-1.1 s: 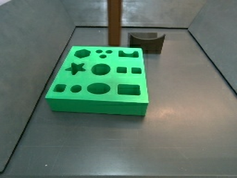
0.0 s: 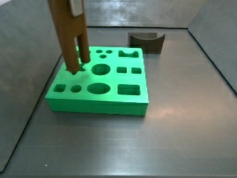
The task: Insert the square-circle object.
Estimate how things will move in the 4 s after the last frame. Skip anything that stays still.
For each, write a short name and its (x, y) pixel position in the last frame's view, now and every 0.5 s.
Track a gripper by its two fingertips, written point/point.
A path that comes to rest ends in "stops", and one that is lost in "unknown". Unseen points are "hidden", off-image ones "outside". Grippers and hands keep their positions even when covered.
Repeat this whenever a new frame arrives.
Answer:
brown two-pronged peg: (69, 26) (64, 30) (63, 38) (59, 49) (54, 55) (57, 55) (59, 57) (62, 63) (63, 68)
gripper: (78, 13)/(63, 8) (69, 16)/(61, 10) (64, 24)/(62, 17) (56, 39)/(62, 30) (43, 47)/(53, 38) (55, 45)/(62, 36) (46, 46)/(55, 37) (54, 50)/(62, 41) (60, 63)/(67, 53)

